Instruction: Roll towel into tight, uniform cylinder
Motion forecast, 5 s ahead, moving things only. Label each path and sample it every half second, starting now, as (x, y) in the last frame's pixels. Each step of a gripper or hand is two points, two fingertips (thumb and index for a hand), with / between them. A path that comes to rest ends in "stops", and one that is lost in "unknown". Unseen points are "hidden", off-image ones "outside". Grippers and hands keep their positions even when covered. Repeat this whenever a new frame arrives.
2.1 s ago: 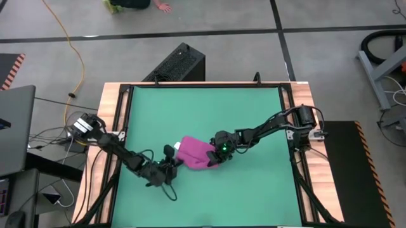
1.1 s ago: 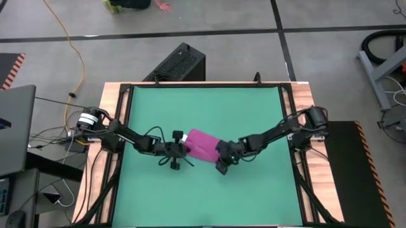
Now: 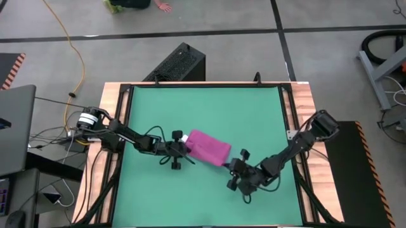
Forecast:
magenta towel with white tag: (207, 148) (209, 153) (208, 154) (207, 155) (207, 158) (208, 160) stops
person's hand: (169, 4)/(172, 8) (169, 4)/(172, 8) (167, 5)/(167, 10) outside outside outside outside outside outside (160, 1)/(158, 5) (160, 2)/(159, 6)
robot's left gripper: (187, 151)/(187, 151) (189, 152)/(189, 152) (196, 153)/(196, 153) (197, 161)/(197, 161) (198, 155)/(198, 155) (198, 152)/(198, 152) (192, 167)/(192, 167) (197, 174)/(197, 174) (197, 176)/(197, 176) (203, 178)/(203, 178) (206, 180)/(206, 180)
robot's right gripper: (224, 166)/(224, 165) (226, 168)/(226, 167) (218, 172)/(218, 171) (217, 173)/(218, 172) (217, 177)/(218, 174) (218, 191)/(220, 183) (220, 191)/(221, 184) (225, 187)/(227, 182) (222, 177)/(222, 176) (219, 179)/(219, 179) (215, 183)/(215, 183)

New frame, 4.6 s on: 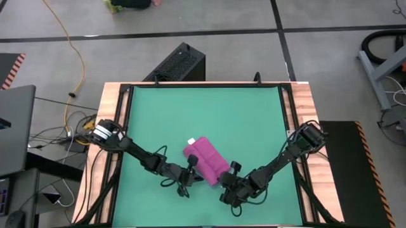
robot's left gripper: (204, 179)/(204, 179) (206, 180)/(206, 180) (207, 180)/(207, 180) (206, 179)/(206, 179) (196, 184)/(196, 184) (202, 183)/(202, 183) (204, 183)/(204, 183) (206, 183)/(206, 183) (206, 182)/(206, 182) (207, 183)/(207, 183) (209, 180)/(209, 180)
robot's right gripper: (218, 180)/(218, 180) (215, 184)/(215, 183) (212, 186)/(212, 186) (212, 186)/(212, 185) (212, 185)/(212, 185) (211, 187)/(211, 187) (208, 191)/(208, 190) (207, 191)/(207, 190) (209, 193)/(209, 192) (212, 196)/(212, 195) (208, 200)/(208, 199)

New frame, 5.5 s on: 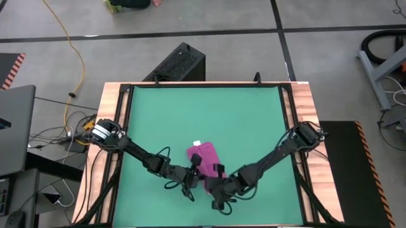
magenta towel with white tag: (204, 167) (205, 167) (206, 167) (203, 159) (200, 152) stops
robot's left gripper: (208, 177)/(208, 177) (200, 179)/(200, 179) (196, 177)/(196, 177) (196, 160)/(196, 160) (199, 135)/(199, 135) (201, 142)/(201, 142) (211, 145)/(211, 145) (215, 149)/(215, 149) (215, 148)/(215, 148) stops
robot's right gripper: (205, 188)/(205, 188) (210, 191)/(210, 191) (219, 183)/(219, 182) (223, 167)/(223, 167) (219, 148)/(219, 148) (216, 147)/(216, 147) (223, 154)/(223, 153) (228, 158)/(228, 157) (222, 154)/(223, 154) (218, 160)/(218, 159) (216, 164)/(216, 164)

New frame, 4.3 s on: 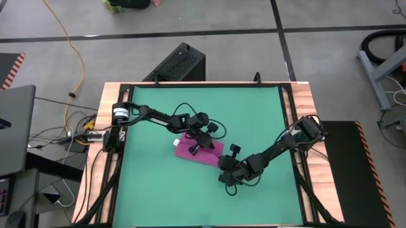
robot's left gripper: (215, 147)/(215, 147) (215, 145)/(215, 145) (215, 144)/(215, 144) (215, 143)/(215, 143) (215, 143)/(215, 143) (216, 139)/(216, 139) (207, 136)/(207, 136) (186, 140)/(186, 140) (184, 134)/(184, 134) (184, 136)/(184, 136) (181, 147)/(181, 147)
robot's right gripper: (218, 158)/(218, 158) (217, 163)/(217, 163) (216, 164)/(217, 164) (212, 166)/(212, 166) (212, 163)/(212, 162) (216, 162)/(216, 162) (219, 163)/(219, 163) (219, 164)/(219, 164) (214, 165)/(214, 165) (211, 166)/(211, 166) (214, 169)/(214, 168)

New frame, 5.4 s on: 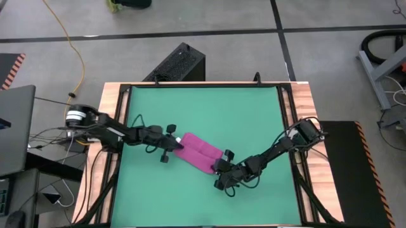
robot's left gripper: (184, 147)/(184, 147) (185, 145)/(185, 145) (185, 146)/(185, 146) (186, 148)/(186, 148) (184, 149)/(184, 149) (182, 157)/(182, 157) (181, 157)/(181, 157) (182, 159)/(182, 159) (184, 155)/(184, 155) (186, 162)/(186, 162) (184, 166)/(184, 166)
robot's right gripper: (214, 169)/(214, 168) (216, 170)/(216, 170) (215, 179)/(216, 173) (211, 177)/(212, 167) (214, 177)/(214, 167) (216, 175)/(217, 165) (219, 172)/(220, 163) (221, 169)/(221, 166) (221, 170)/(221, 169) (220, 172)/(220, 171) (220, 174)/(220, 174)

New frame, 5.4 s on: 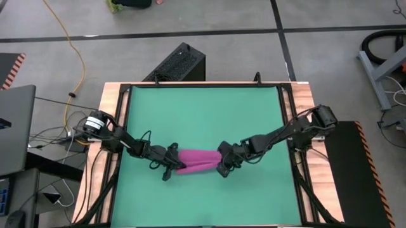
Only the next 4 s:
magenta towel with white tag: (199, 160) (198, 159) (196, 158) (194, 159) (194, 159) (194, 159) (193, 159) (192, 160) (189, 156)
robot's left gripper: (183, 169)/(183, 169) (182, 172)/(182, 172) (184, 174)/(184, 174) (183, 170)/(183, 170) (186, 164)/(186, 164) (184, 170)/(184, 170) (183, 174)/(183, 174) (184, 175)/(184, 175) (187, 153)/(187, 153)
robot's right gripper: (219, 167)/(219, 166) (217, 158)/(217, 158) (214, 151)/(215, 151) (212, 153)/(213, 152) (211, 153)/(212, 153) (213, 150)/(213, 150) (207, 149)/(207, 148) stops

